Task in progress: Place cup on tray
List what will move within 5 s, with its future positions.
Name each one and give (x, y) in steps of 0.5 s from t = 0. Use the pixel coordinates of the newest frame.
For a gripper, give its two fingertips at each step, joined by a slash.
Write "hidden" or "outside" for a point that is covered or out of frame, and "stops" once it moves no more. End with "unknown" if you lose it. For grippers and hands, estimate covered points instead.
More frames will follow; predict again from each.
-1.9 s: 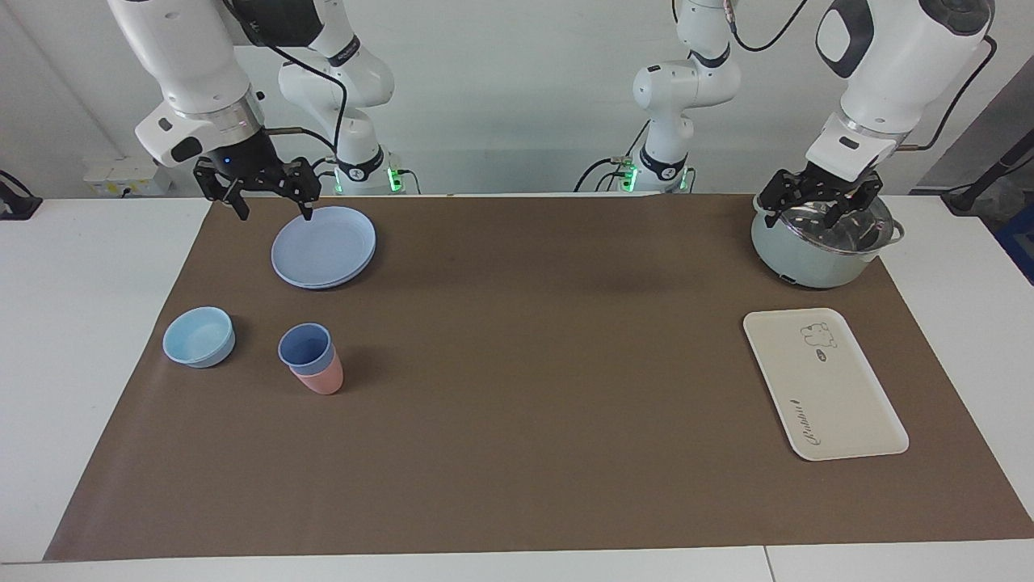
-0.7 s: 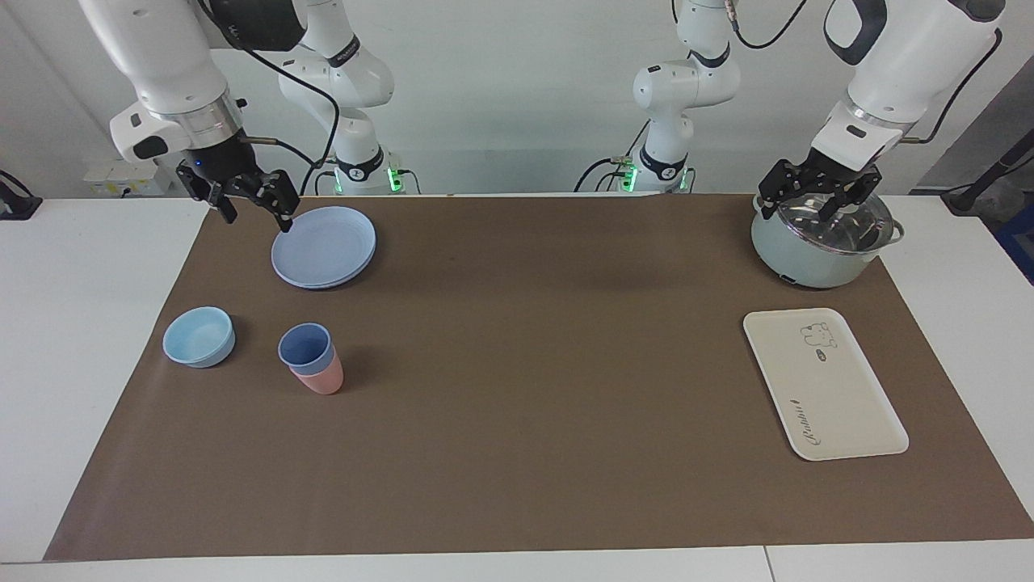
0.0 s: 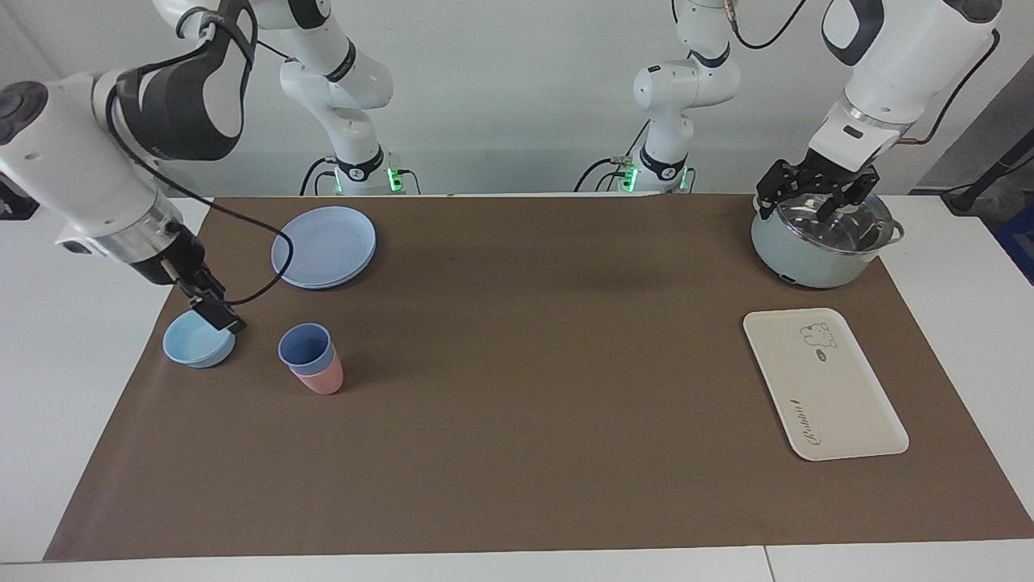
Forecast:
blue cup: (310, 356) (310, 356) (310, 356) (310, 356) (311, 355) (314, 354) (332, 347) (390, 304) (466, 273) (501, 270) (502, 271)
pink cup: (317, 369) (317, 369) (317, 369) (317, 369) (317, 368) (321, 367) (335, 363) (389, 325) (459, 298) (491, 296) (493, 297)
robot's left gripper: (766, 215)/(819, 217) (765, 215)/(818, 217) (764, 216)/(818, 218) (760, 217)/(813, 218) (760, 217)/(813, 218) (758, 219)/(811, 220) (752, 221)/(805, 223) (743, 223)/(795, 223) (618, 220)/(664, 216) (515, 213)/(558, 215) (510, 255)/(546, 254)
robot's right gripper: (220, 294)/(239, 327) (232, 344)/(242, 381) (264, 375)/(267, 414) (295, 363)/(298, 402) (307, 350)/(308, 389) (318, 349)/(319, 388) (341, 348)/(342, 381) (388, 311)/(397, 341) (463, 280)/(472, 312) (492, 276)/(501, 309) (494, 278)/(502, 312)

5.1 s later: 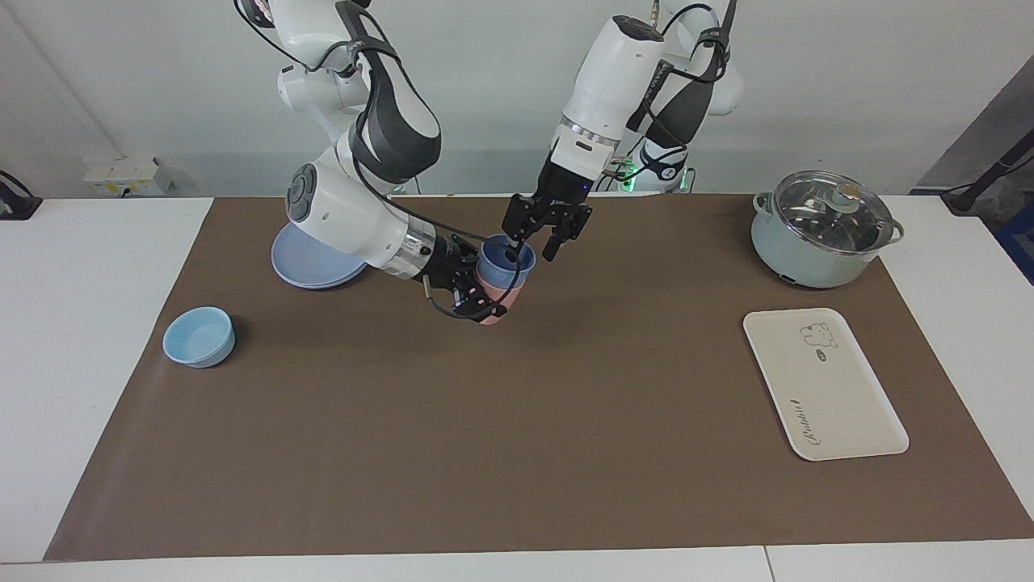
blue cup: (502, 272) (503, 271) (511, 262) (637, 257) (778, 291) (831, 329) (813, 345) stops
pink cup: (493, 297) (493, 298) (489, 302) (464, 307) (400, 331) (345, 347) (328, 353) (323, 361) (314, 370) stops
robot's left gripper: (510, 258)/(545, 257) (522, 272)/(527, 272) (530, 261)/(533, 261) (655, 243)/(657, 242) (826, 280)/(828, 279) (854, 325)/(857, 324) (834, 338)/(836, 337) (828, 331)/(856, 325) (814, 247)/(866, 245) (756, 216)/(808, 218) (759, 217)/(813, 219)
robot's right gripper: (494, 278)/(502, 312) (494, 280)/(501, 313) (491, 285)/(498, 319) (469, 297)/(471, 332) (402, 323)/(395, 361) (356, 337)/(348, 374) (346, 339)/(337, 376) (341, 348)/(332, 384) (330, 359)/(316, 394) (305, 356)/(292, 394) (245, 341)/(261, 364)

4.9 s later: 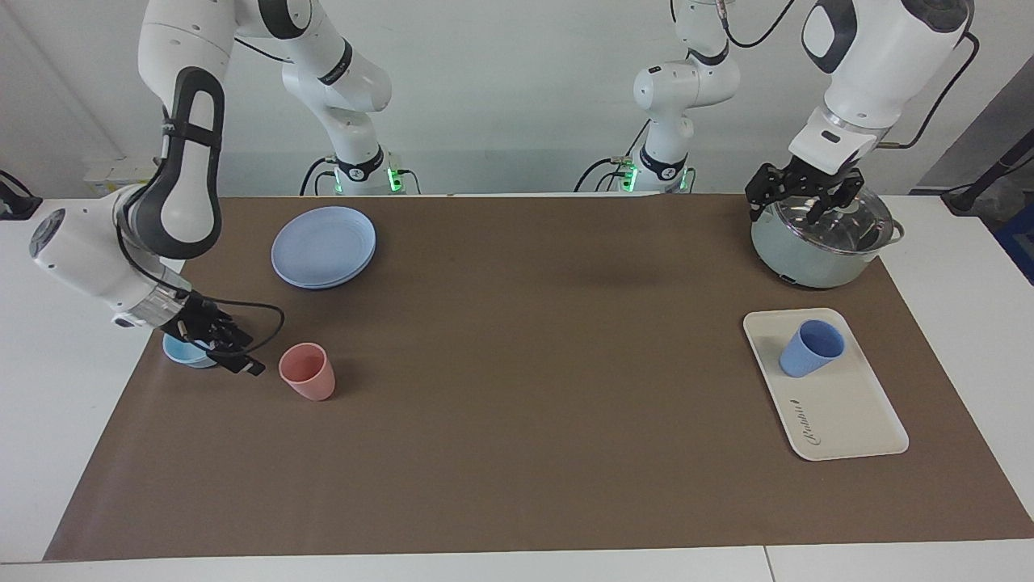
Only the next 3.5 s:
robot's right gripper: (250, 344)/(262, 370) (243, 316)/(279, 329) (284, 285)/(335, 288) (286, 242)/(341, 244) (265, 217)/(323, 219) (265, 210)/(324, 212) (262, 208)/(320, 211) (236, 210)/(295, 212)

